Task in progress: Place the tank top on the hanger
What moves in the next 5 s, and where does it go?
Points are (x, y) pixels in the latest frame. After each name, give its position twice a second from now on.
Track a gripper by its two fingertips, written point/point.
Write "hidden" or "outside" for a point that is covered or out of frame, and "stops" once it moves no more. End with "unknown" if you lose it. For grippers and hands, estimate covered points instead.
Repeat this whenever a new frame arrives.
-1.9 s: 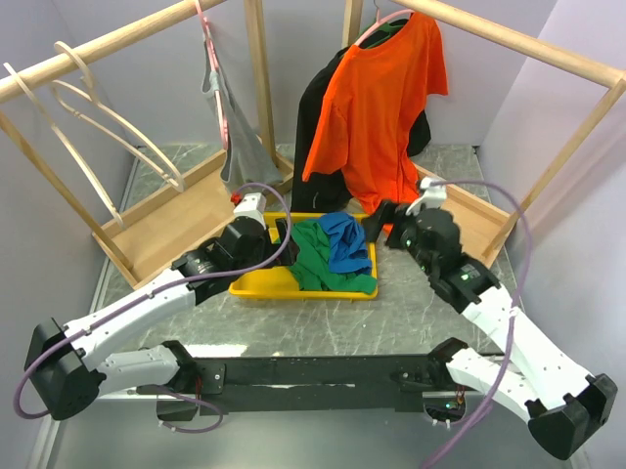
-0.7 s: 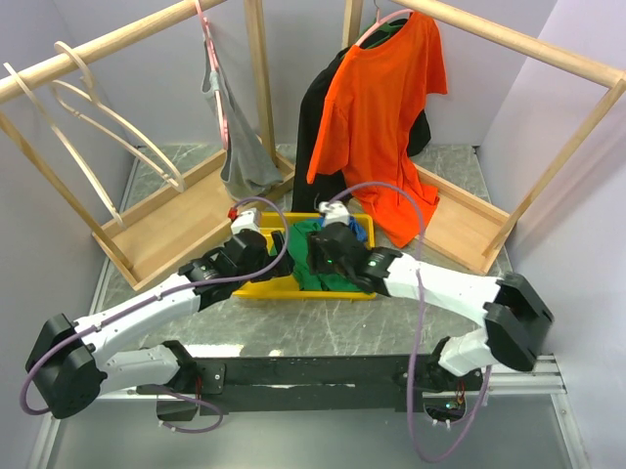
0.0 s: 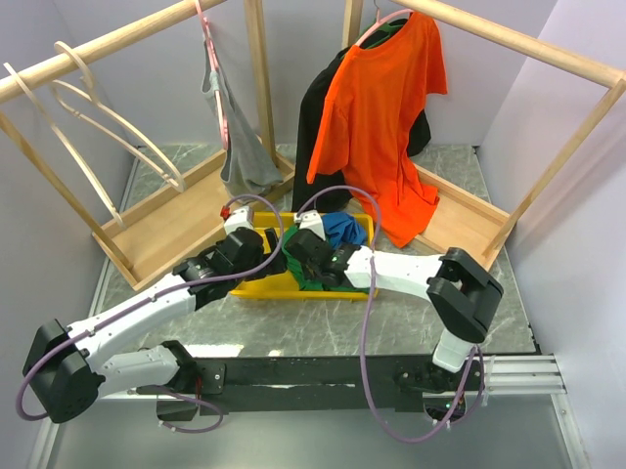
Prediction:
green tank top: (324, 257) (319, 253) (327, 254) (316, 279) (315, 276) (315, 276) (317, 271) (331, 227) (342, 197) (332, 221) (328, 255)
blue garment: (345, 243) (347, 254) (341, 254) (331, 254) (331, 254) (331, 254) (331, 254) (331, 254) (331, 254) hidden (331, 254)
robot's left gripper: (252, 265)/(284, 259) (247, 255)/(279, 247) (244, 244)/(276, 240) (259, 262)/(287, 265) (269, 310)/(292, 314) (280, 316)/(298, 319) (295, 301)/(295, 301) (287, 186)/(287, 186) (234, 117)/(234, 117) (249, 171)/(249, 171) (282, 234)/(282, 234)
robot's right gripper: (311, 266)/(311, 266) (313, 225)/(313, 225) (324, 225)/(324, 225) (316, 271)/(341, 264) (345, 316)/(364, 314) (343, 315)/(352, 315) (352, 297)/(352, 297) (376, 191)/(376, 191) (470, 101)/(470, 101) (389, 165)/(389, 165) (373, 205)/(373, 205)

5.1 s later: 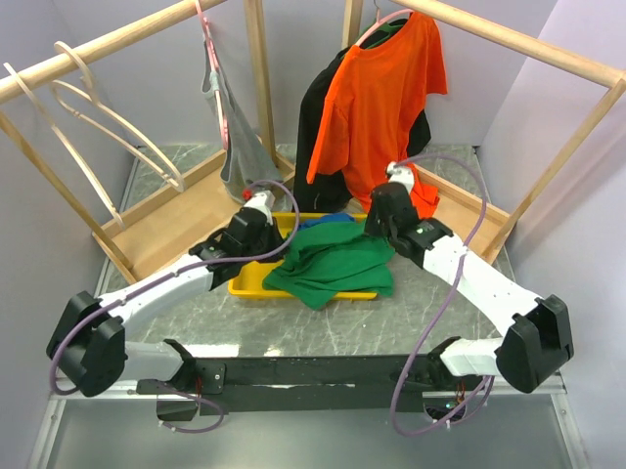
robot's left gripper: (288, 248)/(288, 248) (307, 247)/(307, 247) (312, 249)/(312, 249) (303, 233)/(319, 234) (288, 197)/(313, 203) (136, 137)/(173, 118) (117, 139)/(159, 121) (118, 146)/(148, 134) (128, 140)/(137, 137) (128, 128)/(129, 128) (136, 136)/(137, 135)
robot's right gripper: (370, 221)/(370, 221) (383, 230)/(383, 230) (389, 235)/(389, 235) (369, 219)/(393, 226) (375, 222)/(402, 229) (370, 225)/(396, 230) (367, 232)/(393, 236) stops

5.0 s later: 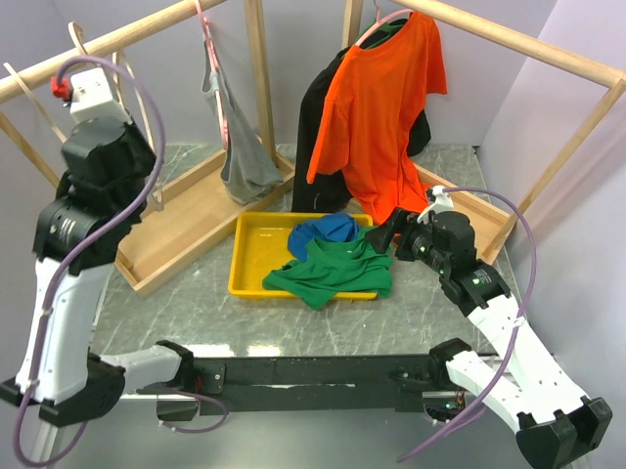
beige hanger: (120, 120) (156, 131) (176, 148) (284, 173) (305, 228) (297, 244) (301, 259) (302, 253) (307, 259) (320, 244) (341, 235)
robot's left gripper: (135, 135)/(136, 135) (158, 150)/(160, 150) (153, 174)/(154, 174) (253, 190)/(254, 191) (281, 236)/(282, 237) (271, 250)/(272, 251) (276, 264)/(277, 265) (278, 260)/(278, 261) (280, 266)/(281, 267) (296, 251)/(297, 252) (318, 243)/(319, 243)
robot's right gripper: (367, 233)/(393, 238) (367, 233)/(393, 237) (367, 233)/(394, 238) (374, 244)/(400, 249) (381, 247)/(396, 252) (381, 241)/(396, 246) (389, 245)/(389, 245) (390, 228)/(390, 228) (384, 222)/(384, 222) (373, 221)/(373, 221) (376, 216)/(376, 216)

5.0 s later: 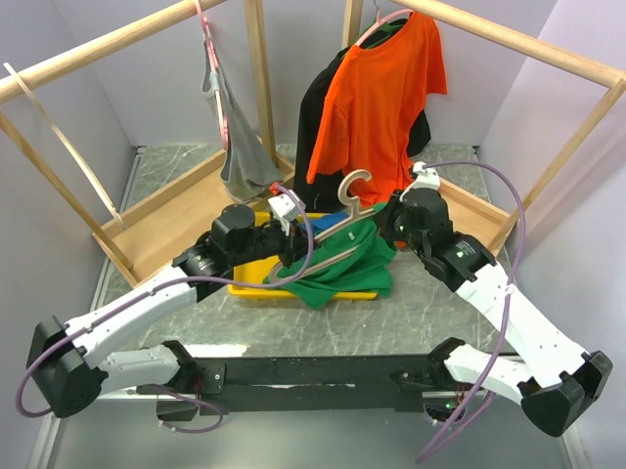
beige hanger: (342, 234) (356, 235) (359, 239) (360, 241) (359, 244) (357, 244) (358, 246) (360, 246) (364, 246) (367, 246) (371, 243)
robot's left gripper: (320, 242)/(320, 243) (329, 242)/(330, 243) (333, 246)/(334, 247) (334, 246)/(334, 247) (329, 234)/(338, 243) (302, 221)/(320, 223) (294, 227)/(306, 224) (309, 238)/(320, 235) (316, 236)/(318, 235) (313, 241)/(323, 239) (317, 247)/(318, 247)
robot's right gripper: (376, 216)/(376, 216) (365, 219)/(385, 220) (354, 208)/(376, 206) (356, 212)/(370, 210) (361, 215)/(366, 214) (360, 218)/(365, 217) (360, 220)/(365, 219) (363, 220)/(368, 219) (367, 221)/(372, 220) stops

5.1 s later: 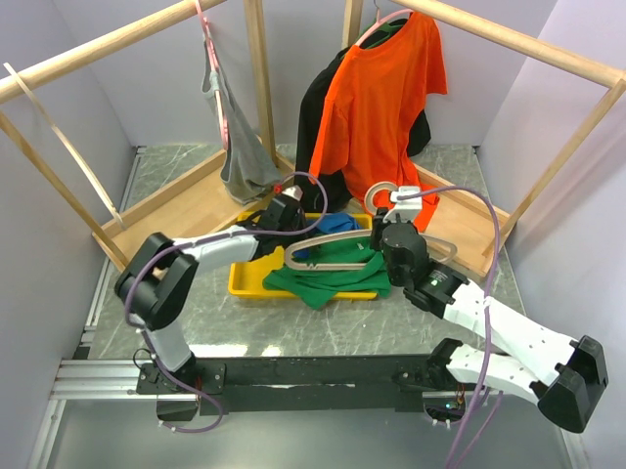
green tank top: (334, 268) (334, 265) (334, 264) (332, 259) (329, 252) (327, 248) (327, 246) (335, 233) (344, 235) (338, 272) (338, 273)
beige hanger: (373, 242) (382, 235) (391, 229) (388, 224) (375, 209) (357, 196) (345, 187) (349, 162) (353, 166) (338, 223) (338, 224)
robot's left gripper: (314, 245)/(314, 245) (301, 235)/(301, 235) (294, 231)/(294, 231) (294, 221)/(294, 221) (299, 200)/(299, 200) (305, 182)/(305, 182) (307, 186)/(317, 185) (254, 140)/(277, 154) (226, 143)/(252, 166) (280, 194)/(299, 211) (293, 216)/(306, 229)
robot's right gripper: (375, 217)/(381, 217) (391, 208)/(397, 209) (398, 203)/(404, 204) (395, 198)/(401, 199) (379, 182)/(385, 183) (354, 172)/(360, 172) (339, 173)/(345, 173) (358, 137)/(365, 136) (372, 136)/(379, 134) (344, 185)/(349, 183) (342, 188)/(348, 185)

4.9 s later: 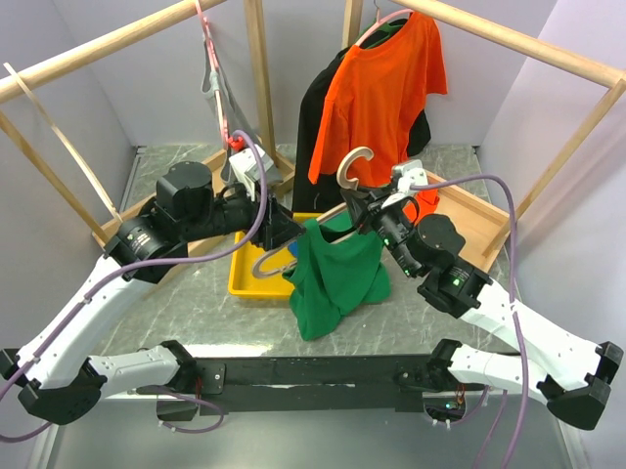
green tank top: (338, 273) (338, 274) (337, 275) (338, 276) (338, 277) (323, 275) (279, 274) (232, 268) (215, 257) (218, 242) (218, 229)
beige hanger: (338, 224) (335, 224) (333, 225) (330, 228) (324, 235) (290, 243) (231, 243) (178, 238) (166, 218) (171, 184) (164, 156)
robot's left gripper: (292, 215)/(306, 229) (301, 221)/(310, 230) (305, 230)/(309, 234) (306, 238)/(309, 241) (302, 248)/(304, 250) (275, 261)/(277, 263) (203, 263)/(205, 264) (144, 268)/(147, 269) (156, 242)/(160, 242) (158, 197)/(162, 197) (162, 166)/(166, 166)
robot's right gripper: (343, 187)/(348, 185) (339, 189)/(344, 187) (336, 191)/(342, 188) (335, 191)/(341, 189) (323, 200)/(349, 189) (335, 205)/(366, 193) (333, 209)/(365, 198) (328, 209)/(360, 198) (325, 210)/(356, 199) stops

